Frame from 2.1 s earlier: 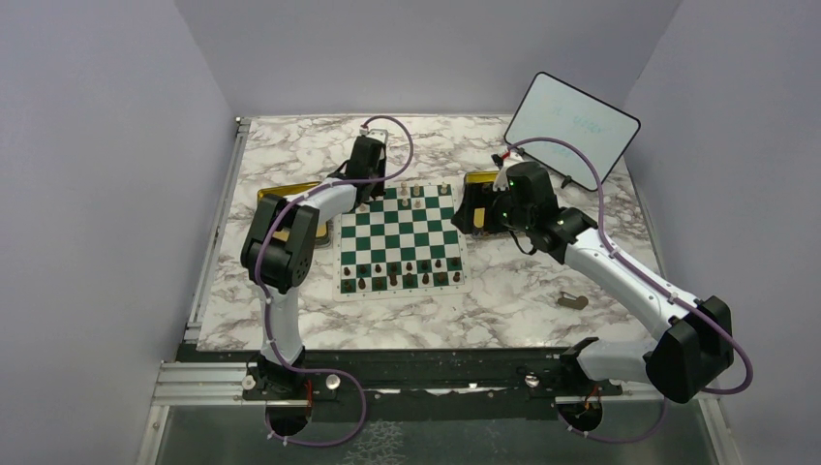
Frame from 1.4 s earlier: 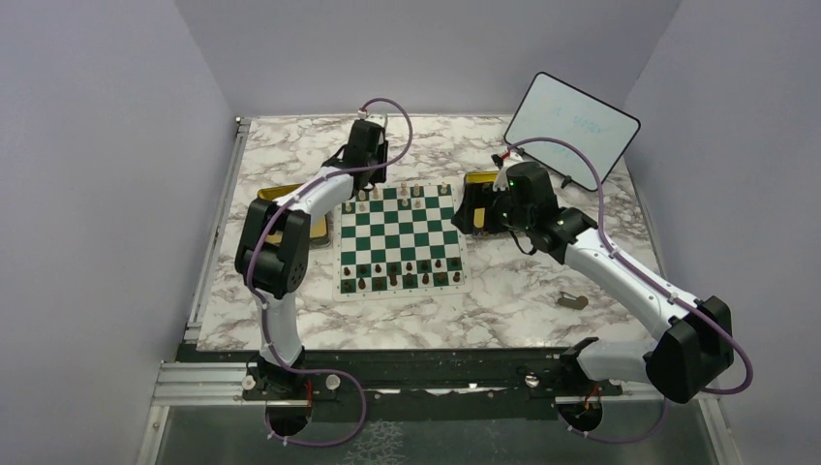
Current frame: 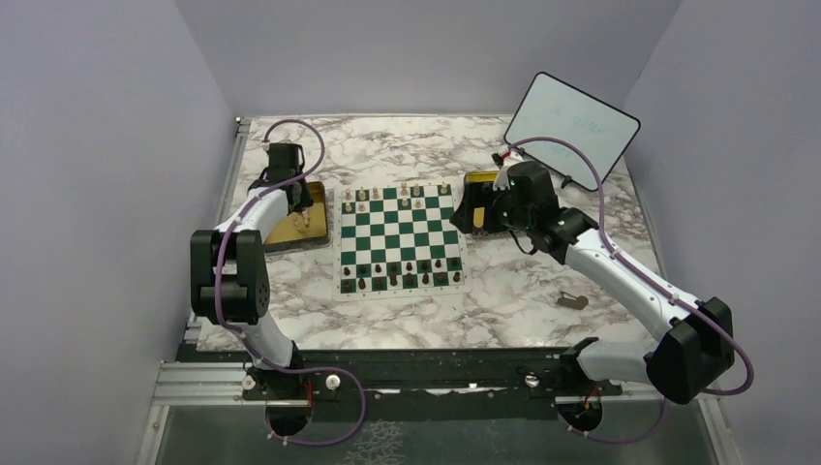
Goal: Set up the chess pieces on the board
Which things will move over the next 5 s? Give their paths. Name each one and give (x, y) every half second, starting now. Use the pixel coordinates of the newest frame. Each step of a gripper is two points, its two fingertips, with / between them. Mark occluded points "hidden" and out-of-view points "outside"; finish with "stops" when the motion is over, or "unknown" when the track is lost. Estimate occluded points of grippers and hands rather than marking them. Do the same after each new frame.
white pawn: (300, 221) (300, 221) (300, 221) (300, 221) (299, 217) (298, 209) hidden hidden hidden (376, 204) (376, 206)
robot's left gripper: (293, 205)/(303, 202) (289, 216)/(296, 214) (292, 219)/(297, 217) (295, 222)/(298, 221) (293, 219)/(295, 218) (295, 200)/(298, 199) (335, 184)/(338, 184) (366, 198)/(368, 198) (374, 199)/(376, 199) stops

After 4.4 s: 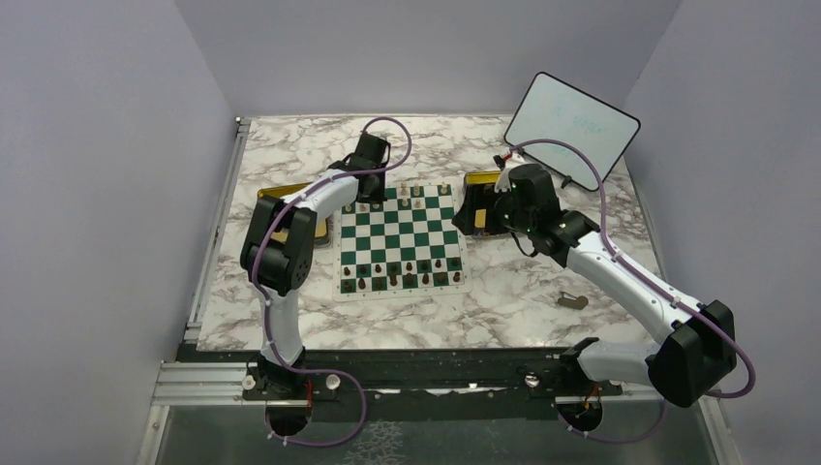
robot's left gripper: (375, 200)/(377, 200) (375, 202)/(377, 202) (375, 201)/(377, 202) (374, 201)/(378, 201) (374, 195)/(380, 195) (348, 173)/(354, 172) (290, 194)/(296, 192) (290, 214)/(296, 212) stops

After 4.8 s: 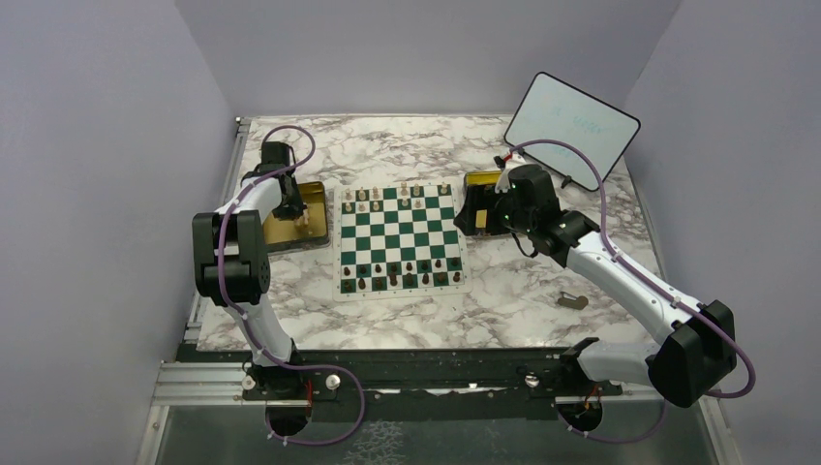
white pawn: (296, 221) (296, 216) (295, 207) hidden hidden (390, 202) stops
robot's left gripper: (293, 217)/(295, 216) (292, 212)/(294, 212) (292, 203)/(294, 202) (305, 186)/(307, 185) (359, 186)/(362, 186) (388, 192)/(391, 192) (388, 198)/(390, 199) stops

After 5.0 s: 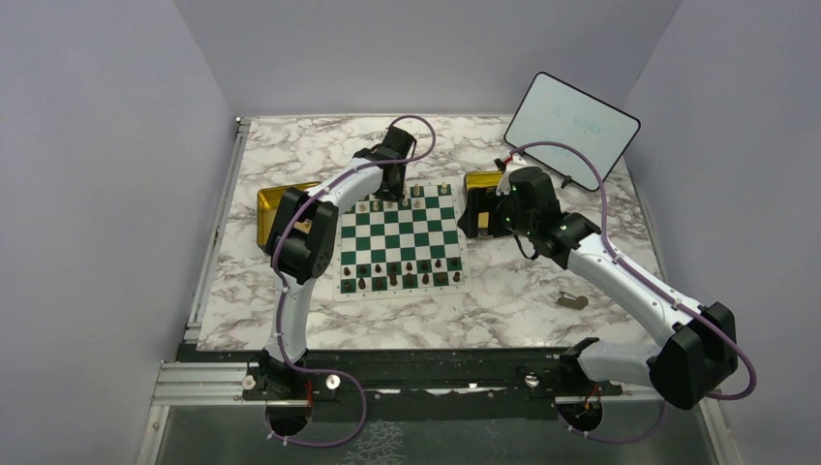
robot's left gripper: (389, 200)/(392, 200) (387, 199)/(394, 200) (365, 172)/(373, 172) (303, 194)/(311, 193) (302, 205)/(309, 204) (299, 212)/(307, 210) (302, 215)/(310, 213) (305, 214)/(309, 213) (303, 194)/(307, 193) (339, 178)/(343, 178) (395, 204)/(397, 205)
robot's right gripper: (461, 221)/(495, 216) (461, 221)/(495, 216) (460, 222)/(493, 217) (458, 222)/(491, 217) (457, 223)/(490, 218) (457, 223)/(490, 218) (456, 221)/(489, 216) (455, 218)/(489, 213) (454, 216)/(487, 211) (447, 213)/(474, 211) (441, 209)/(452, 207)

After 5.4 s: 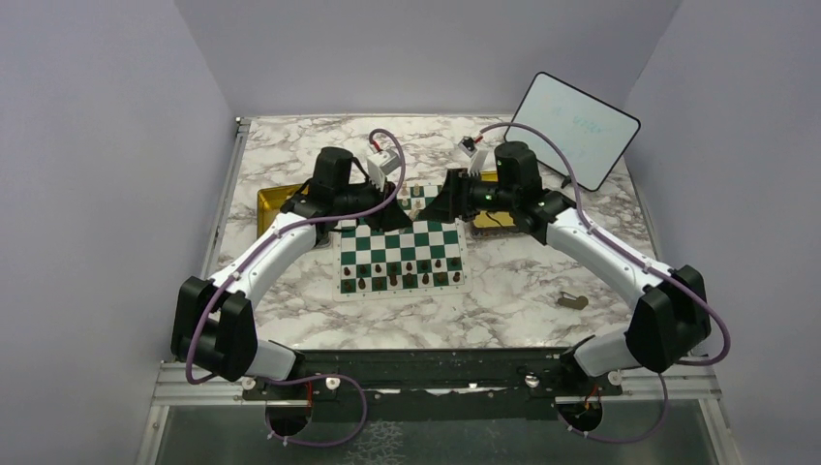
cream chess piece: (414, 216) (416, 217) (418, 218) (418, 218) (420, 217) (422, 216) (422, 216) (426, 207) (435, 196) hidden hidden
robot's left gripper: (410, 219)/(412, 221) (416, 220)/(418, 223) (417, 224)/(419, 226) (417, 224)/(419, 226) (415, 221)/(420, 228) (413, 220)/(420, 229) (416, 220)/(421, 227) (417, 220)/(418, 221) (382, 221)/(383, 222) (353, 218)/(354, 219) (348, 213)/(349, 214)
robot's right gripper: (421, 214)/(433, 212) (416, 217)/(427, 217) (415, 213)/(423, 214) (417, 218)/(423, 219) (422, 213)/(425, 213) (430, 209)/(433, 209) (429, 208)/(432, 209) (429, 207)/(432, 208) (438, 187)/(442, 187) (443, 177)/(448, 177) (434, 183)/(439, 181)

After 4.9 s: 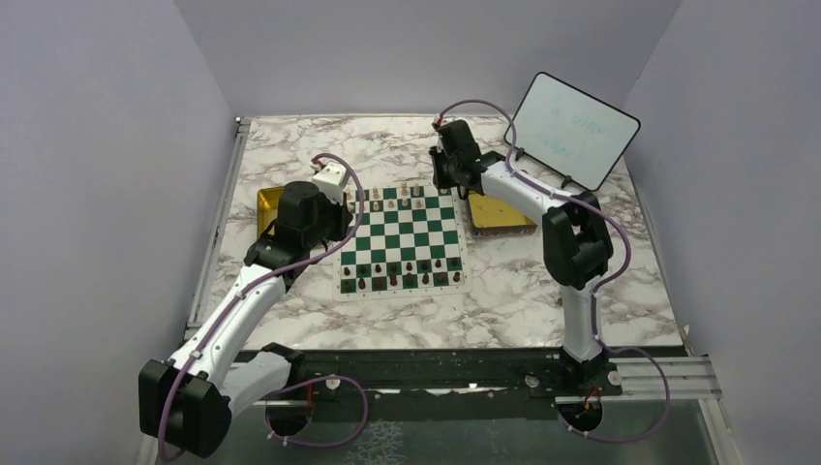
robot's left gripper: (349, 214)/(350, 215) (345, 211)/(347, 212) (345, 212)/(347, 212) (345, 212)/(347, 212) (345, 212)/(347, 213) (346, 212)/(347, 213) (362, 218)/(364, 219) (394, 227)/(395, 227) (405, 236)/(406, 236) (408, 240)/(409, 240) (408, 242)/(410, 242)
robot's right gripper: (436, 181)/(441, 180) (431, 187)/(436, 185) (431, 187)/(435, 186) (430, 188)/(435, 186) (428, 188)/(435, 186) (423, 183)/(436, 179) (430, 173)/(444, 168) (419, 222)/(425, 209) (417, 236)/(416, 213) (408, 246)/(403, 227) (407, 241)/(406, 234)

